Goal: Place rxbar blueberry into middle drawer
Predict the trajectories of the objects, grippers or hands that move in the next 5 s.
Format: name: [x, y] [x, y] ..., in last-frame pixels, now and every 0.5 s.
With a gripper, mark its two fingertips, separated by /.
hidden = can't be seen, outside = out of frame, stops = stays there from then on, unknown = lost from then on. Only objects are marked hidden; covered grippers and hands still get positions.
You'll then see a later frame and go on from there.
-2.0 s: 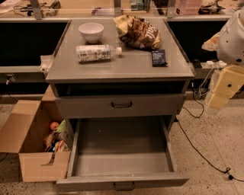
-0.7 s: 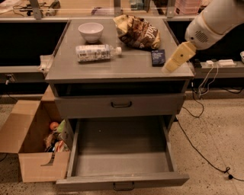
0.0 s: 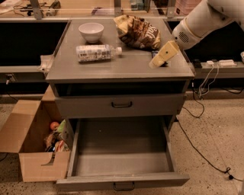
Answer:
dark blue rxbar blueberry bar: [159, 58] [159, 58] [159, 58] [159, 58] [159, 58] [159, 58] [157, 58] [160, 53] [167, 38] [164, 36] [159, 41]
robot gripper with yellow fingers: [151, 66]/[177, 39] [148, 61]/[175, 39] [144, 57]/[173, 42] [140, 58]/[175, 49] [138, 61]/[173, 52] [143, 60]/[169, 54] [149, 58]/[162, 53] [152, 52]/[161, 47] [159, 35]/[162, 31] [156, 33]/[158, 29] [150, 39]/[154, 34]

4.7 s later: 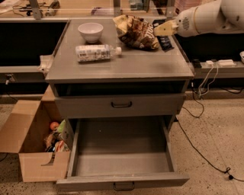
dark blue rxbar blueberry bar: [163, 35] [157, 44] [150, 53] [150, 61] [149, 69] [149, 87] [152, 113] [157, 133] [157, 141] [155, 146] [151, 151]
robot gripper with yellow fingers: [154, 32]/[157, 29] [148, 42]/[152, 36] [143, 51]/[147, 44] [142, 61]/[146, 52] [142, 70]/[146, 61] [141, 89]/[145, 78] [144, 115]/[148, 106] [149, 134]/[152, 125] [149, 142]/[152, 133] [147, 147]/[151, 139] [143, 151]/[148, 143]

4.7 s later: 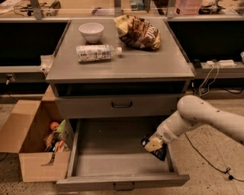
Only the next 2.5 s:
dark blue rxbar blueberry bar: [154, 148] [149, 152] [145, 156] [141, 158] [138, 157] [134, 158]
robot gripper with yellow fingers: [146, 149]/[150, 141] [142, 152]/[146, 145] [138, 155]/[142, 149] [135, 157]/[139, 151] [132, 156]/[138, 149] [130, 154]/[137, 144]

